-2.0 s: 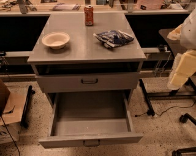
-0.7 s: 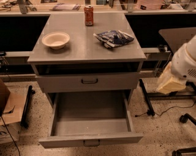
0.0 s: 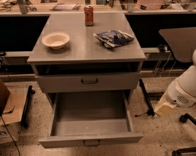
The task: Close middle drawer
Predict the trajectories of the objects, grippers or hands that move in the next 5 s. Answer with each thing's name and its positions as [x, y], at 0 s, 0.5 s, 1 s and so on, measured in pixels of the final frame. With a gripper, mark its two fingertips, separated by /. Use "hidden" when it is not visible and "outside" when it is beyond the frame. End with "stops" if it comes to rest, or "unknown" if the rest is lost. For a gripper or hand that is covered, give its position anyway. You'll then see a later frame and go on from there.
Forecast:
gray drawer with black handle: [91, 119] [91, 119] [91, 119] [91, 119] [91, 119] [91, 119] [91, 118] [91, 116] [91, 113] stops
robot gripper: [155, 112]/[155, 108] [153, 116]/[153, 112] [145, 125]/[145, 122] [135, 136]/[135, 133] [128, 144]/[128, 142] [125, 148]/[125, 146] [124, 151]/[124, 149] [123, 150]/[122, 147] [121, 146]/[120, 144] [120, 146]/[120, 143] [119, 146]/[119, 143]

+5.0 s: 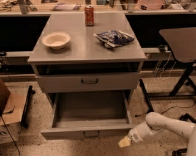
gray drawer with black handle: [91, 112] [90, 109] [91, 107] [91, 104] [91, 104] [91, 102] [90, 99] [91, 98] [90, 96] stops
robot gripper: [119, 146]/[119, 143] [117, 142]/[117, 140] [117, 141]/[116, 139] [114, 136]/[113, 133] [112, 133]/[111, 131] [110, 131]/[110, 129] [108, 127]/[108, 125] [108, 126]/[108, 124] [107, 122]/[107, 119] [107, 120]/[107, 118] [107, 118]/[107, 116]

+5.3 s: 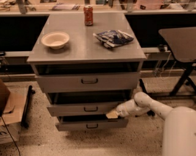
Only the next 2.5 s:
robot gripper: [107, 117]/[107, 115] [107, 115]/[106, 113] [107, 114]/[106, 111] [107, 112]/[106, 110] [106, 115]/[107, 108] [106, 119]/[109, 107]

